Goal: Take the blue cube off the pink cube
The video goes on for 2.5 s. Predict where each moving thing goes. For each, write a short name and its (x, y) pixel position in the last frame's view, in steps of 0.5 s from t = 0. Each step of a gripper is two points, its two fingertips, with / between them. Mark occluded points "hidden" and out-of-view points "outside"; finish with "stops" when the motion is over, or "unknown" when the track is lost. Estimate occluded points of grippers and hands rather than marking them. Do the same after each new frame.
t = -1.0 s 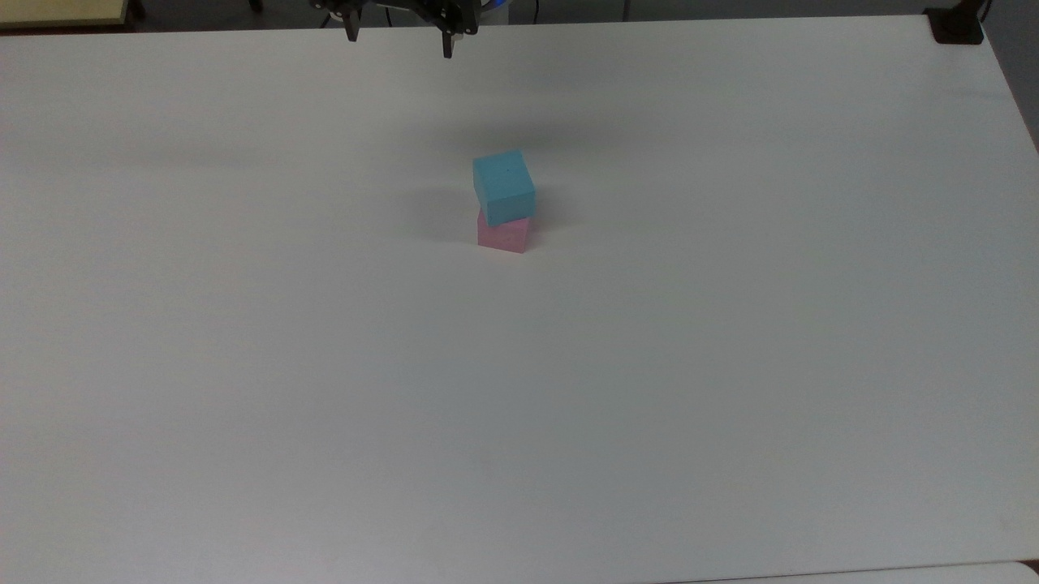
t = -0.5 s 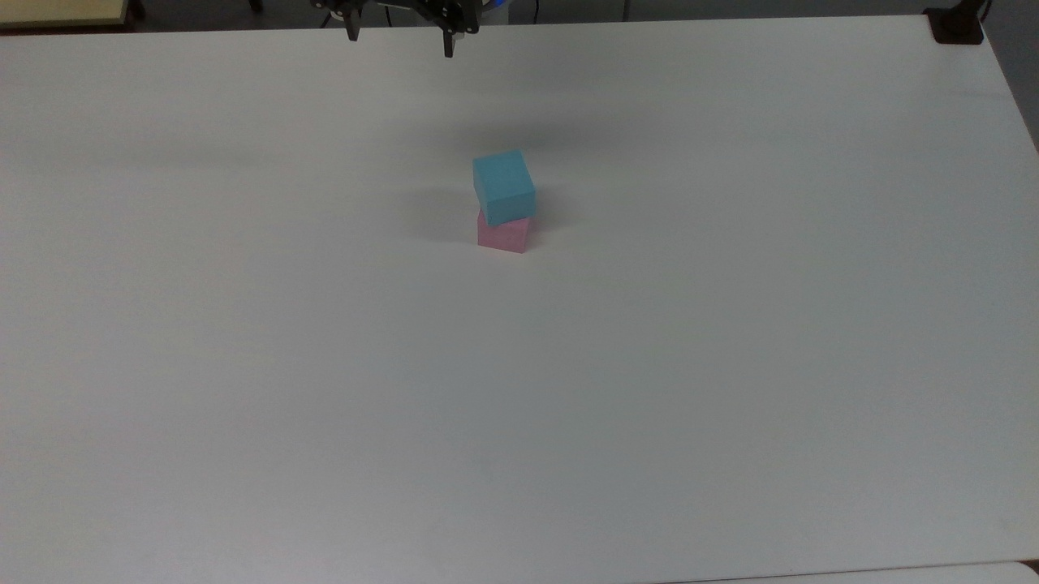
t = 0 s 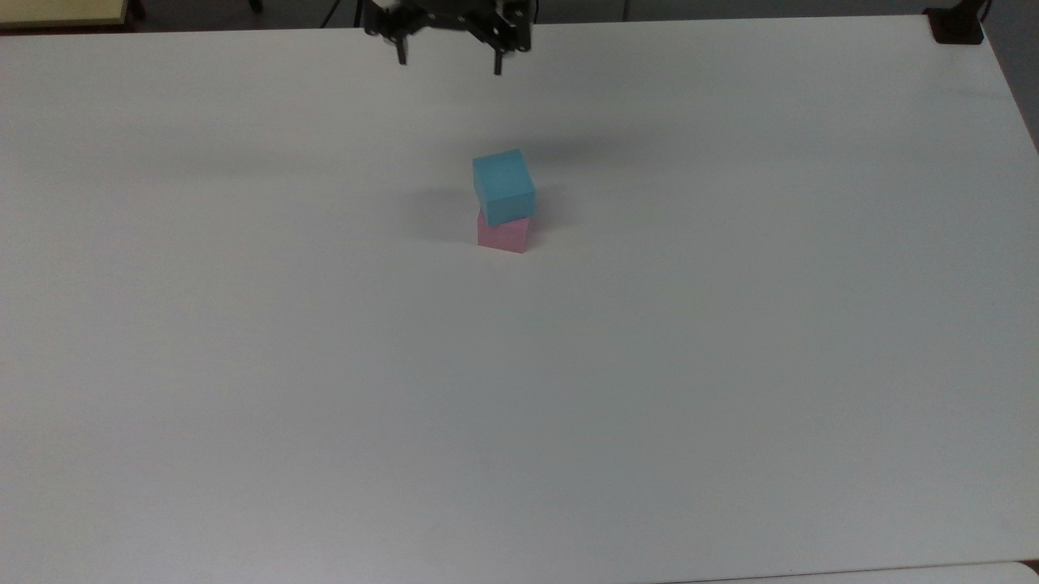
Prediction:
blue cube: (505, 188) (505, 188) (503, 187) (498, 183) (366, 166) (314, 200)
robot gripper: (403, 63)/(498, 75) (464, 153)/(546, 152) (465, 177)/(540, 170) (466, 178)/(530, 174) (336, 164)/(395, 165) (283, 198)/(342, 200)

